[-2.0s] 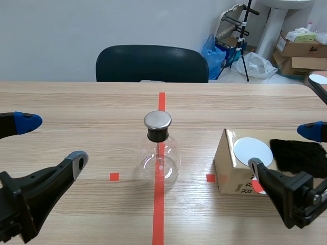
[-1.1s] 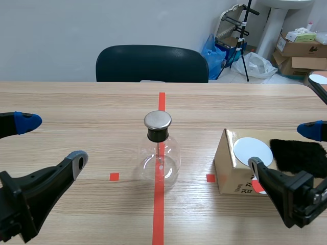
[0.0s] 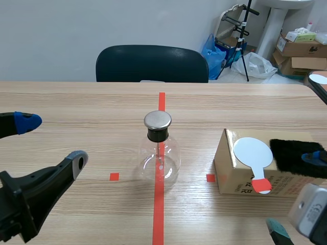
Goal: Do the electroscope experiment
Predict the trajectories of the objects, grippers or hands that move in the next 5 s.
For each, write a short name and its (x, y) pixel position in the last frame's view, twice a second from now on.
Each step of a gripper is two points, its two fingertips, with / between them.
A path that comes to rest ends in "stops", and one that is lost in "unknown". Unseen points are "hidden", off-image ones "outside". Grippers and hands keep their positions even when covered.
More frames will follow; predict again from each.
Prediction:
robot's right gripper: (269, 224)/(302, 166) (271, 223)/(303, 168) (267, 216)/(297, 173) (255, 202)/(283, 164) (247, 193)/(272, 155) (247, 198)/(268, 160) (247, 198)/(268, 160) (254, 185)/(259, 176) (257, 180)/(257, 180) stops

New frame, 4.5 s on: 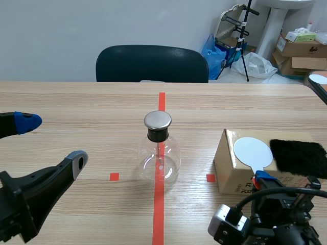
white paddle with red-taped handle: (255, 161) (255, 161) (255, 161) (255, 161) (255, 161) (255, 161) (255, 161) (255, 160) (252, 157) (241, 143) (232, 129)
robot's left gripper: (43, 123)/(83, 151) (43, 123)/(83, 151) (43, 123)/(83, 151) (43, 123)/(83, 151) (43, 123)/(83, 151) (43, 123)/(83, 151) (43, 123)/(83, 151) (43, 123)/(83, 151) (43, 123)/(83, 151) (79, 156)/(79, 156) (109, 181)/(109, 181)
robot's right gripper: (257, 180)/(257, 180) (257, 180)/(257, 180) (257, 180)/(257, 180) (257, 180)/(257, 180) (257, 180)/(257, 180) (257, 180)/(257, 180) (257, 180)/(257, 180) (257, 180)/(257, 180) (255, 172)/(255, 172) (247, 160)/(248, 160) (229, 146)/(229, 146)

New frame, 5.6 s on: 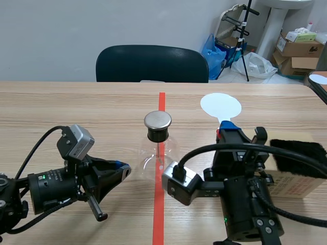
robot's left gripper: (129, 168)/(129, 168) (137, 167)/(137, 167) stops

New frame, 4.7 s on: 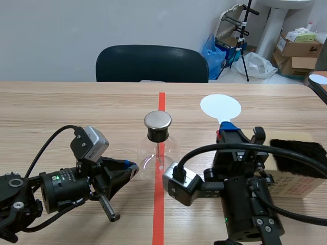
white paddle with red-taped handle: (222, 115) (213, 116) (181, 121) (175, 123) (168, 125) (179, 122) (215, 117) (238, 116) (222, 117) (193, 120) (171, 125)
robot's right gripper: (223, 131)/(224, 130) (216, 132)/(216, 132) (188, 138)/(188, 137) (174, 143)/(174, 142) (174, 143)/(174, 142) (177, 141)/(177, 141) (220, 132)/(220, 131) (241, 132)/(241, 131) (232, 132)/(232, 131) (191, 137)/(191, 136) (171, 144)/(171, 143)

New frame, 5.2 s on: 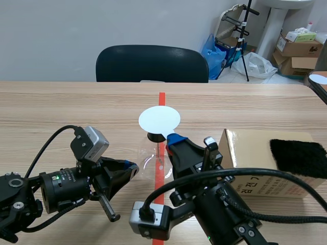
white paddle with red-taped handle: (162, 127) (162, 127) (170, 124) (217, 117) (233, 116) stops
robot's right gripper: (172, 144)/(172, 143) (172, 144)/(172, 143) (178, 141)/(178, 140) (221, 132)/(221, 131) (235, 132)/(235, 131) stops

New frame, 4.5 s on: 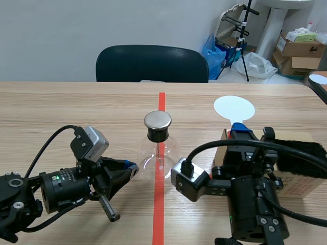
white paddle with red-taped handle: (235, 116) (234, 116) (234, 116) (244, 119) (268, 128) (293, 137) (312, 156) (318, 169) (320, 173) (308, 173) (321, 175)
robot's left gripper: (137, 167)/(137, 167) (137, 167)/(137, 167) (137, 167)/(137, 167) (137, 167)/(137, 167) (137, 167)/(137, 167) (104, 172)/(104, 172) (74, 175)/(74, 175) (68, 137)/(76, 207) stops
robot's right gripper: (235, 132)/(235, 131) (234, 132)/(234, 131) (234, 132)/(234, 131) (234, 132)/(234, 131) (252, 131)/(253, 130) (290, 157)/(290, 157) (325, 182)/(326, 181) (325, 198)/(325, 198) (317, 197)/(318, 197) (318, 197)/(319, 197) (325, 201)/(326, 200)

